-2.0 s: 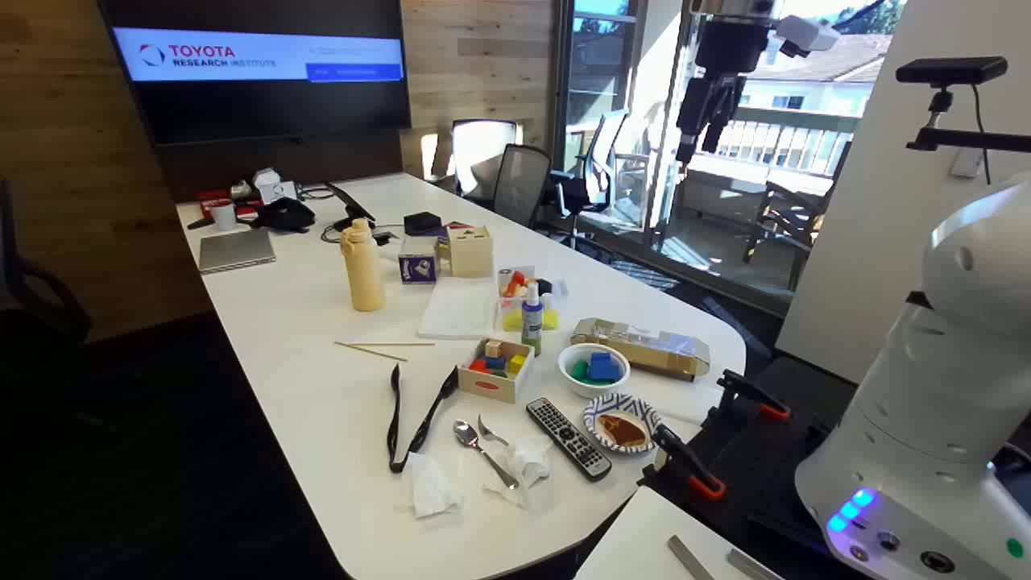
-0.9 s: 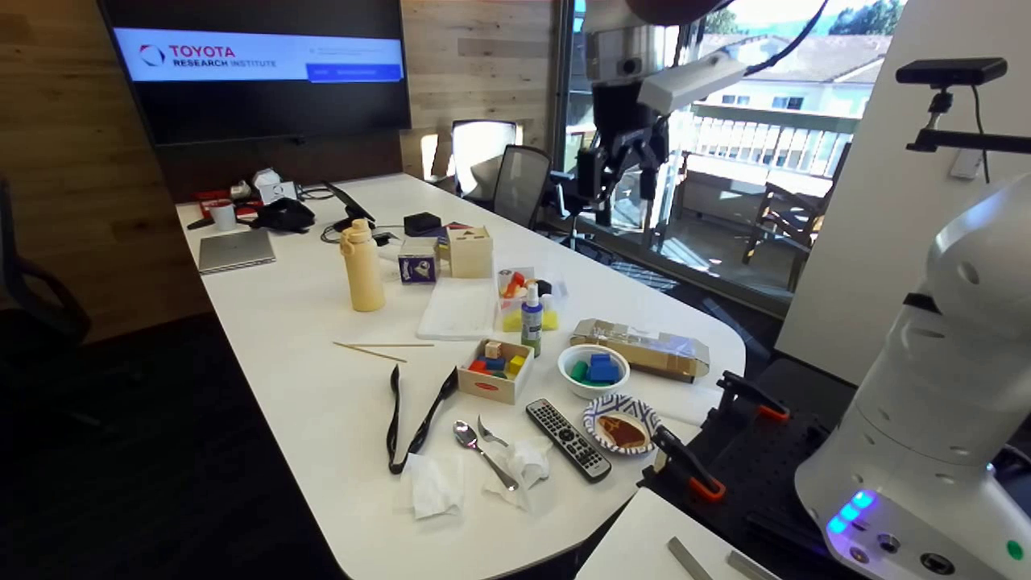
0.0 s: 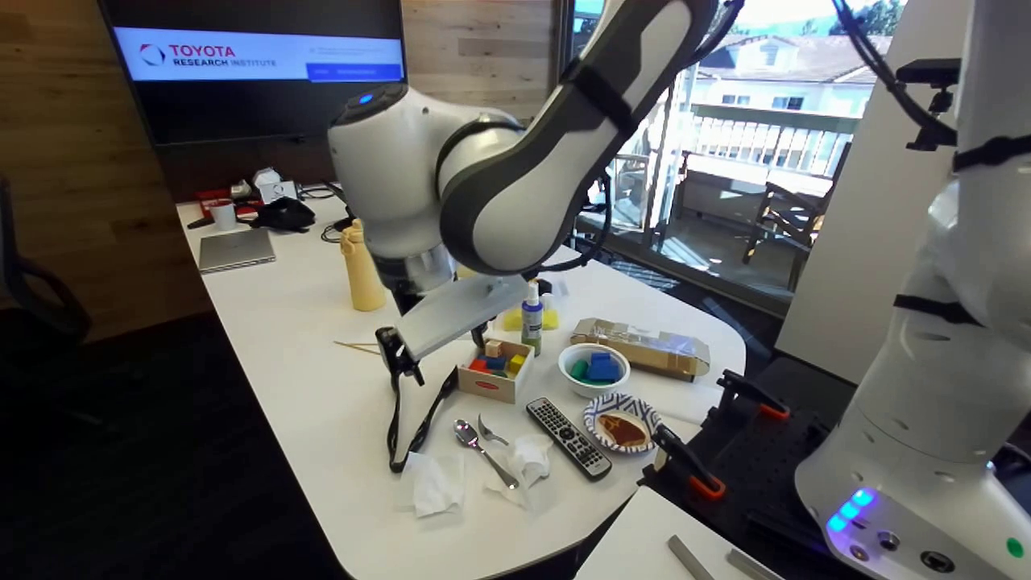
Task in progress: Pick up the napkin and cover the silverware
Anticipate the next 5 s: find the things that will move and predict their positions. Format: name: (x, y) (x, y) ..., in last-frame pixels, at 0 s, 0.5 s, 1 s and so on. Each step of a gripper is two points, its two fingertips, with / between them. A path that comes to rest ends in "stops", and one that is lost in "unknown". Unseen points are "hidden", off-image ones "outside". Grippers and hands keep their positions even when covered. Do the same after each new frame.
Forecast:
gripper: (474, 345)/(420, 378) (434, 430)/(383, 464) (405, 464)/(353, 495) (410, 453)/(360, 484) (436, 454)/(391, 486) (448, 455)/(404, 489) (456, 463)/(414, 498) (471, 458)/(432, 494) (478, 451)/(440, 486) (482, 440)/(444, 472) (481, 449)/(459, 468)

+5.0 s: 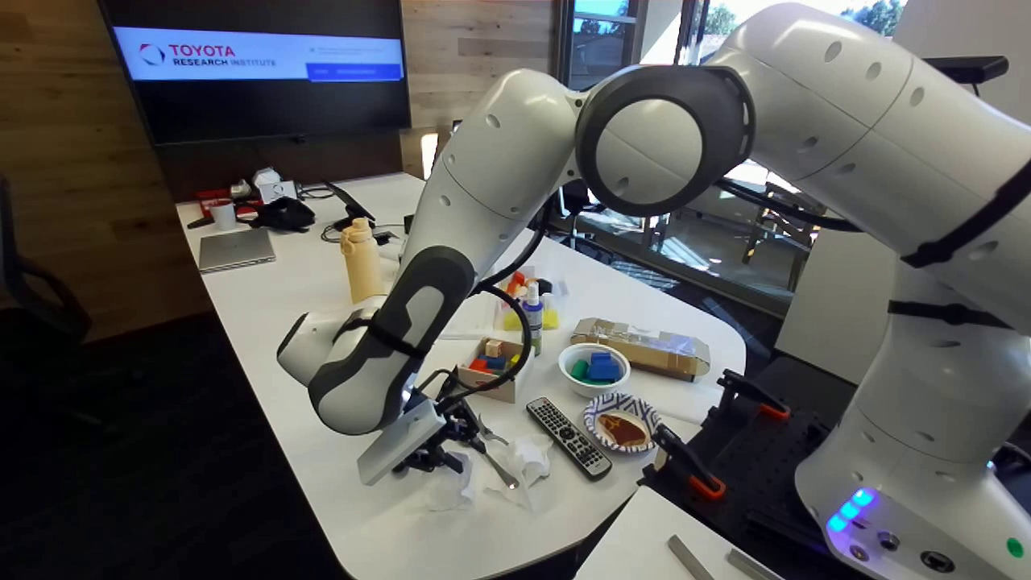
white paper napkin: (449, 482) (453, 481) (474, 478) (494, 480) (485, 478) stops
gripper: (481, 449)/(459, 468) (476, 457)/(476, 458) (508, 455)/(507, 455) (544, 477)/(535, 482) (542, 453)/(510, 471) (506, 417)/(461, 439) (504, 426)/(456, 447) (511, 470)/(462, 484) (511, 481)/(462, 493) (503, 491)/(477, 497) (493, 498)/(493, 498)

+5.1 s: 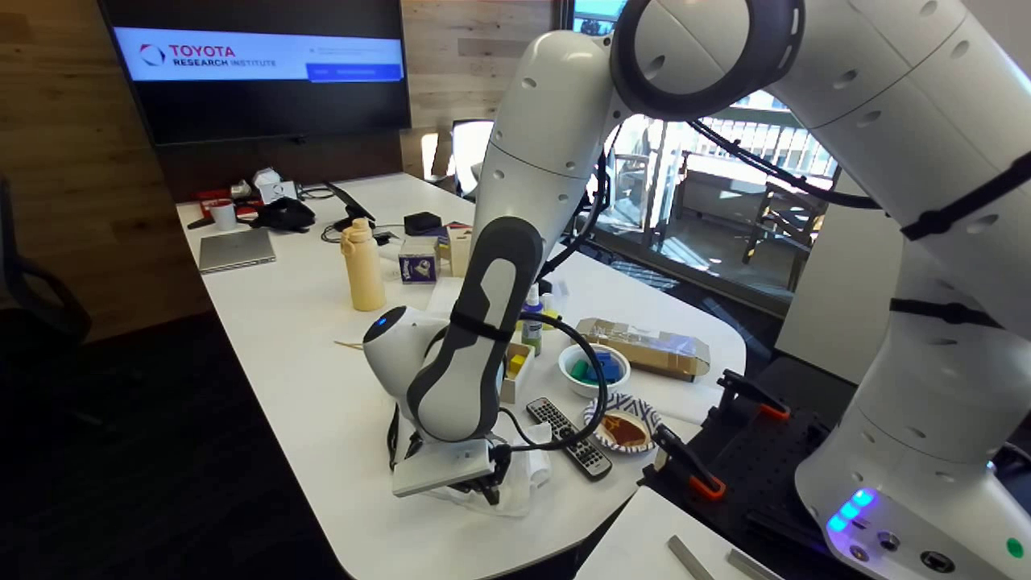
gripper: (494, 498)/(493, 498) (483, 492)/(483, 492) (477, 484)/(464, 487) (500, 486)/(459, 497) (507, 490)/(465, 503) (497, 500)/(482, 504) (490, 503)/(490, 503) (478, 494)/(477, 494) (482, 482)/(466, 486) (513, 476)/(471, 492) (523, 482)/(479, 500)

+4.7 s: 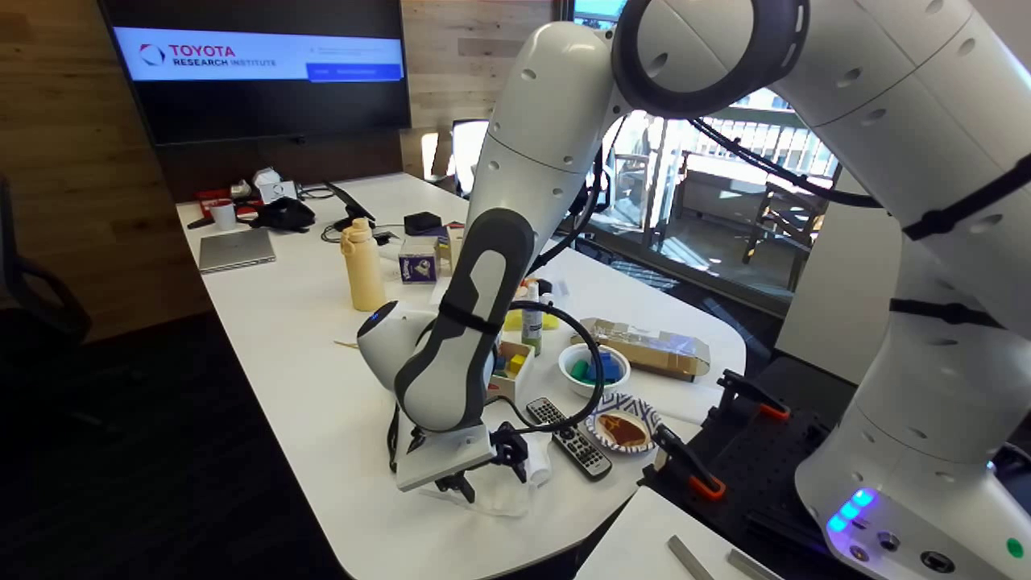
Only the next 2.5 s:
gripper: (520, 477)/(473, 496) (521, 489)/(489, 502) (509, 498)/(505, 500) (504, 498)/(504, 498) (496, 484)/(477, 492) (494, 465)/(448, 481)

